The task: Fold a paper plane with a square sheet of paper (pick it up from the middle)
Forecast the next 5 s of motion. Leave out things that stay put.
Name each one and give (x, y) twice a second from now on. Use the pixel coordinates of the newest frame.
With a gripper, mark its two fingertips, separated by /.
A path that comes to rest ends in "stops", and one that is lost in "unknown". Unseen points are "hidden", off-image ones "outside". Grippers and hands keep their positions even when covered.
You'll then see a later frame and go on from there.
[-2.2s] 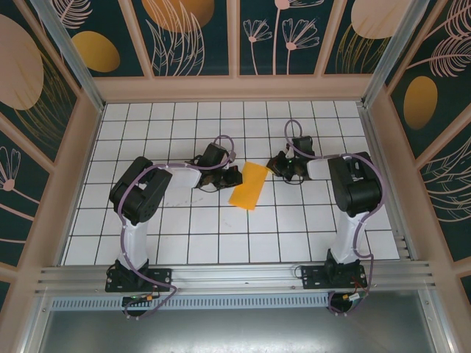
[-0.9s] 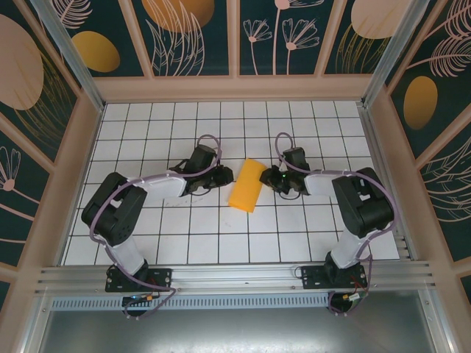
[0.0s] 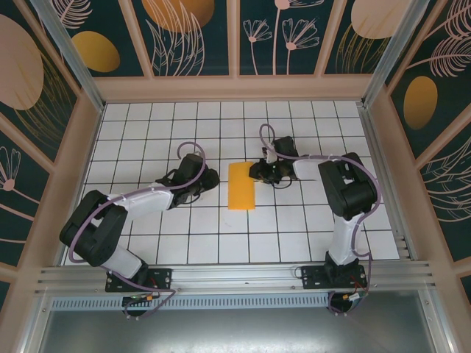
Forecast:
robot's left gripper: (210, 179)/(216, 177) (210, 179)/(216, 176) (209, 179)/(215, 175) (213, 179)/(219, 176) (217, 180)/(224, 175) (222, 183)/(230, 177) (231, 184)/(236, 180) (236, 181)/(237, 180) stops
robot's right gripper: (249, 175)/(253, 177) (248, 175)/(252, 177) (248, 175)/(252, 177) (251, 174)/(257, 176) (251, 178)/(254, 180) (249, 184)/(252, 185) (250, 187)/(253, 188) (250, 187)/(253, 189) (252, 176)/(258, 178) (254, 180)/(261, 180) (231, 207)/(243, 197)

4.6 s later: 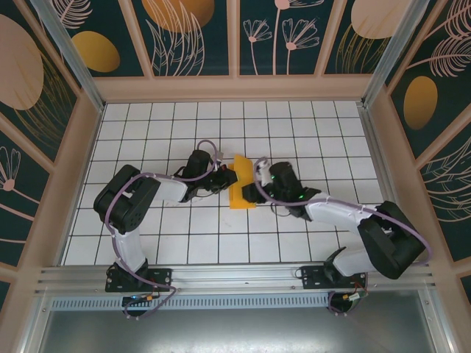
robot's left gripper: (238, 179)/(239, 179) (238, 179)/(239, 179) (238, 179)/(239, 179) (217, 174)/(228, 167) (220, 191)/(225, 189) (235, 196)/(238, 195) (232, 201)/(234, 200) (228, 199)/(230, 199) stops
robot's right gripper: (243, 189)/(252, 186) (230, 207)/(242, 197) (236, 199)/(239, 196) (237, 190)/(238, 190) (243, 189)/(243, 189) (244, 190)/(244, 190) (244, 194)/(244, 194) (240, 192)/(240, 192) (242, 189)/(242, 189) stops

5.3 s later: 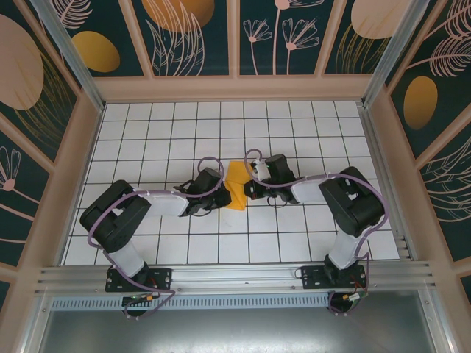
robot's left gripper: (226, 199)/(228, 198) (225, 199)/(228, 198) (225, 199)/(229, 198) (226, 199)/(229, 198) (226, 199)/(229, 198) (225, 198)/(229, 198) (226, 179)/(227, 178) (236, 183)/(236, 183) (235, 188)/(236, 188) stops

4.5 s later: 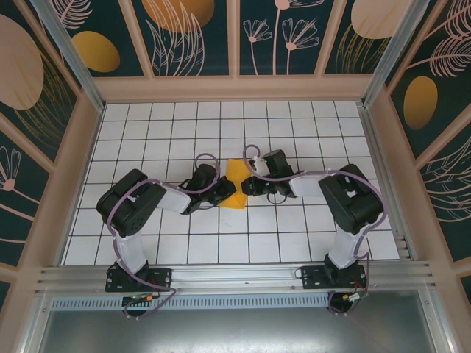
robot's right gripper: (242, 188)/(246, 187) (241, 185)/(241, 185) (234, 194)/(235, 194) (237, 197)/(237, 197) (238, 200)/(238, 200) (238, 201)/(239, 201) (241, 201)/(241, 201) (243, 204)/(244, 204) (239, 200)/(240, 200) (239, 203)/(239, 203) (241, 205)/(242, 205)

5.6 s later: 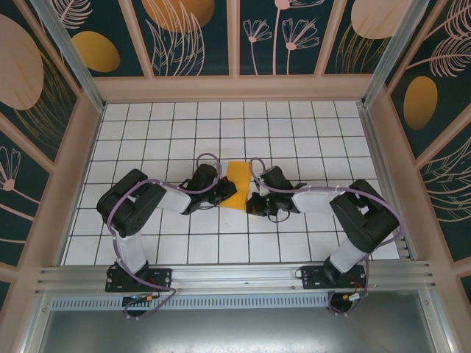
robot's left gripper: (236, 189)/(236, 189) (236, 189)/(236, 189) (235, 189)/(238, 187) (235, 189)/(237, 188) (229, 183)/(231, 182) (226, 181)/(228, 180) (219, 173)/(221, 172) (234, 180)/(236, 179) (231, 182)/(232, 181) stops
robot's right gripper: (247, 210)/(247, 210) (238, 200)/(238, 200) (240, 204)/(240, 204) (240, 204)/(240, 204) (240, 204)/(241, 204) (240, 204)/(240, 204) (240, 204)/(240, 204) (240, 204)/(240, 204) (238, 199)/(238, 199) (235, 196)/(235, 196) (240, 203)/(240, 204)

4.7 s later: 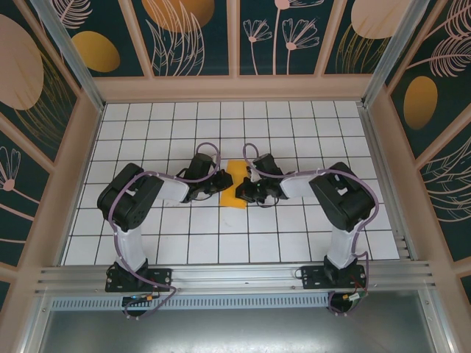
robot's left gripper: (231, 182)/(232, 181) (231, 181)/(231, 181) (230, 182)/(231, 181) (229, 182)/(230, 181) (229, 182)/(230, 181) (228, 182)/(229, 181) (228, 182)/(231, 181) (228, 175)/(231, 174) (228, 183)/(230, 182) (228, 181)/(230, 180) (217, 174)/(219, 173)
robot's right gripper: (236, 196)/(236, 197) (244, 208)/(244, 208) (245, 196)/(245, 196) (239, 189)/(239, 190) (237, 191)/(237, 191) (233, 187)/(233, 187) (234, 195)/(234, 195) (235, 197)/(236, 198) stops

